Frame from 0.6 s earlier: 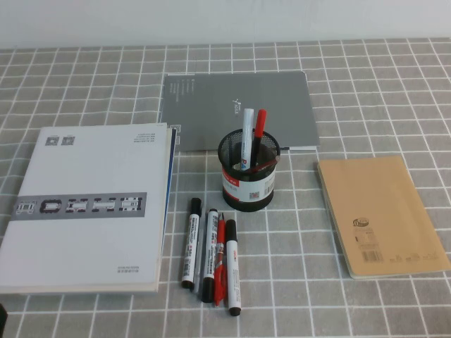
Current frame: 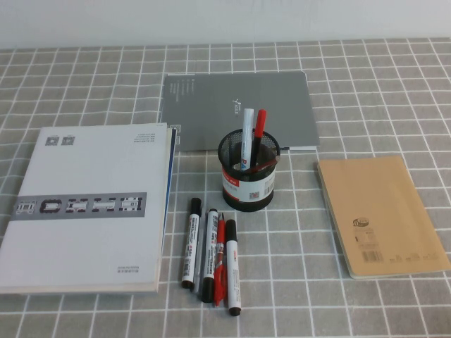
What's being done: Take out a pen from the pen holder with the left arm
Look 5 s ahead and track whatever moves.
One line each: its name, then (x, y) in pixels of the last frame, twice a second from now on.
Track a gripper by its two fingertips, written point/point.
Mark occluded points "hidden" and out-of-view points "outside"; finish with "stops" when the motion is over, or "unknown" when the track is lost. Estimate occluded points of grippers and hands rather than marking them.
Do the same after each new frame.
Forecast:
red pencil: (258, 169) (258, 169) (258, 169) (258, 169) (258, 169) (258, 169) (258, 169) (248, 145) (208, 119) (166, 148) (181, 218)
black robot gripper: outside outside outside (70, 173)/(89, 208) (181, 145)/(213, 180) (240, 148)/(268, 187) (266, 141)/(287, 169) (265, 113)/(274, 123) (221, 68)/(235, 85) (170, 86)/(185, 110) (192, 140)/(192, 160)

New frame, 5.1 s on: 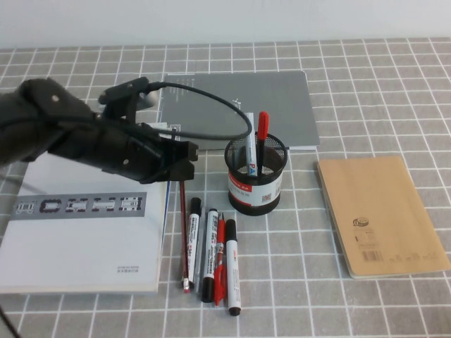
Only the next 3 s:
red pencil: (184, 232) (188, 236) (193, 238) stops
white marker with black cap: (192, 243) (183, 241) stops
black robot gripper: (197, 151)/(193, 170) (200, 148)/(203, 170) (157, 145)/(168, 181) (100, 164)/(111, 224) (82, 195)/(86, 273) outside outside

